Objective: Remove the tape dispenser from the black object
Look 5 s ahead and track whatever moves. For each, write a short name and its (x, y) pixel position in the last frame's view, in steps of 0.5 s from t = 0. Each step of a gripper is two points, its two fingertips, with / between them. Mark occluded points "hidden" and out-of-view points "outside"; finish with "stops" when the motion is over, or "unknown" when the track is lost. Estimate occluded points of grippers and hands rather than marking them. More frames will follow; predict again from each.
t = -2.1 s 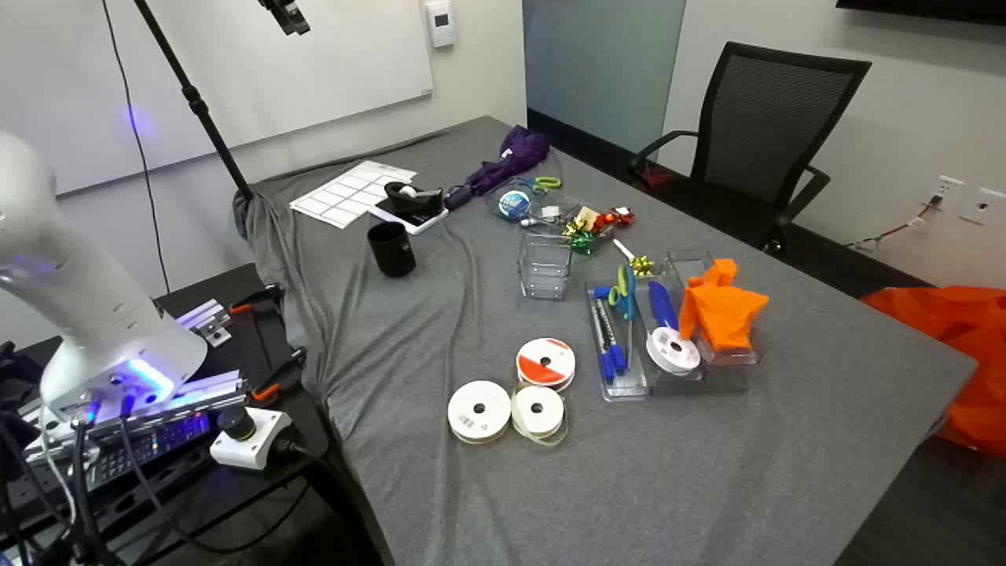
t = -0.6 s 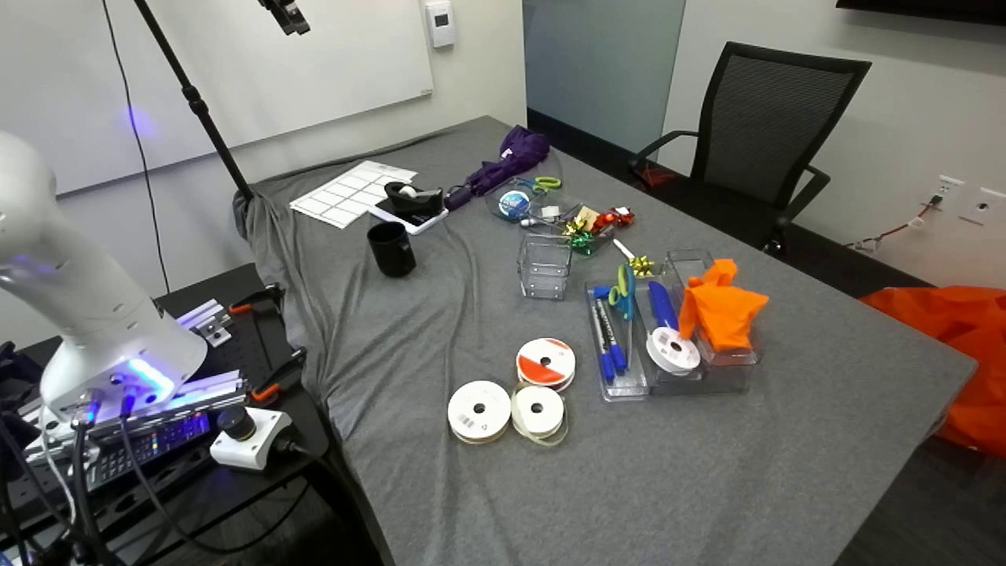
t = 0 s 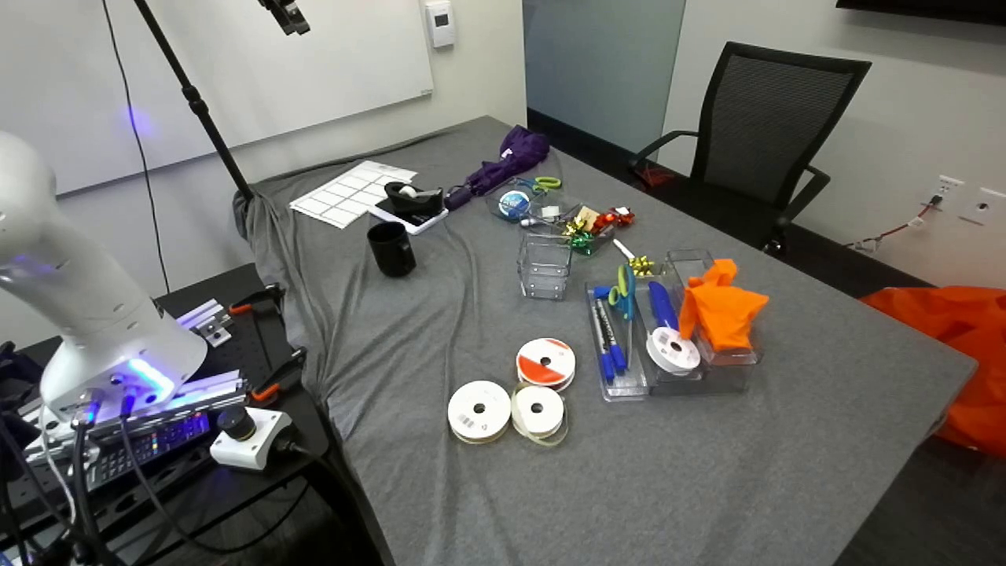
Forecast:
gripper: (306, 27)/(293, 29) (306, 31)/(296, 30) (339, 67)/(341, 53) (371, 98)/(383, 74) (379, 114)/(397, 91) (382, 118)/(402, 96) (398, 152)/(417, 134) (404, 181)/(421, 166) (403, 195)/(418, 180) (407, 206)/(419, 192) (414, 209)/(421, 199)

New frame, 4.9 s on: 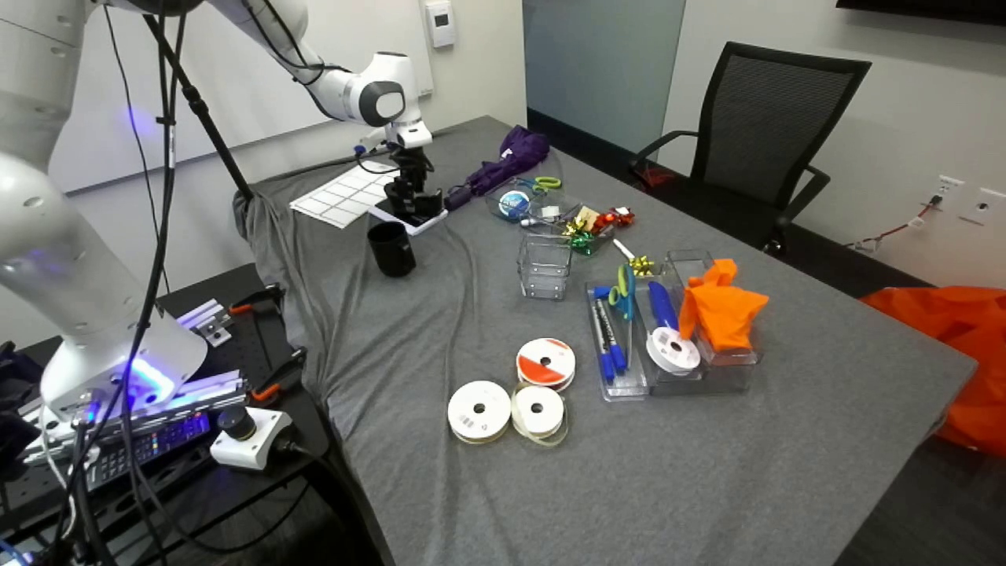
black tape dispenser: (413, 201) (413, 197) (414, 191) (419, 174) (420, 174) (417, 186) (414, 199) (407, 232) (397, 274) (400, 303) (404, 313)
gripper: (413, 209)/(421, 198) (415, 208)/(422, 198) (415, 200)/(422, 190) (418, 178)/(428, 167) (419, 184)/(432, 173) (416, 186)/(429, 175) (414, 208)/(429, 196) (404, 237)/(420, 222) (395, 287)/(407, 273) (409, 322)/(411, 308) (411, 324)/(412, 311)

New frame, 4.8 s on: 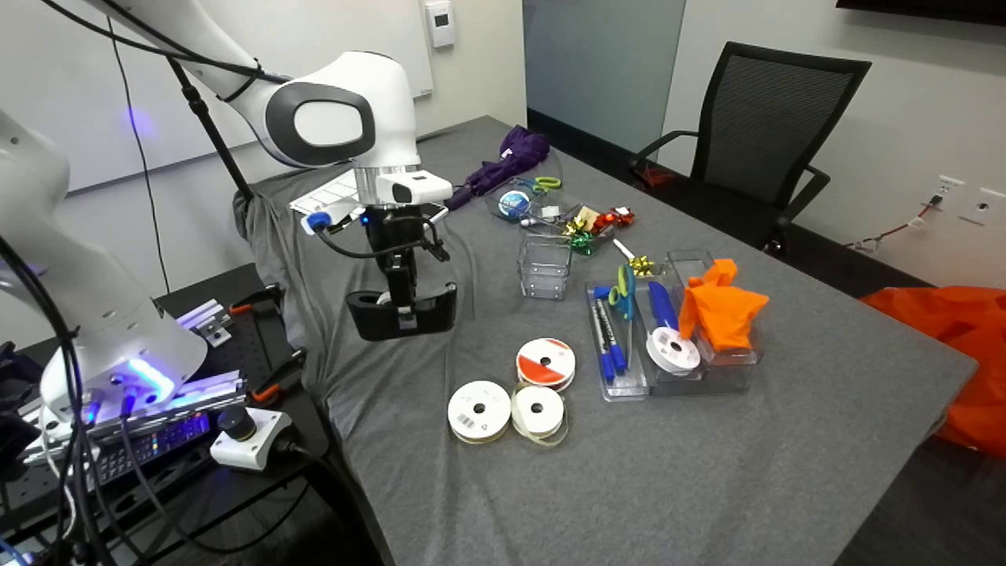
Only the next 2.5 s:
black tape dispenser: (402, 311) (405, 318) (404, 355) (398, 388) (391, 408) (391, 414)
gripper: (411, 324)/(412, 311) (420, 328)/(416, 314) (433, 363)/(419, 348) (420, 398)/(397, 385) (418, 416)/(384, 403) (422, 404)/(375, 391)

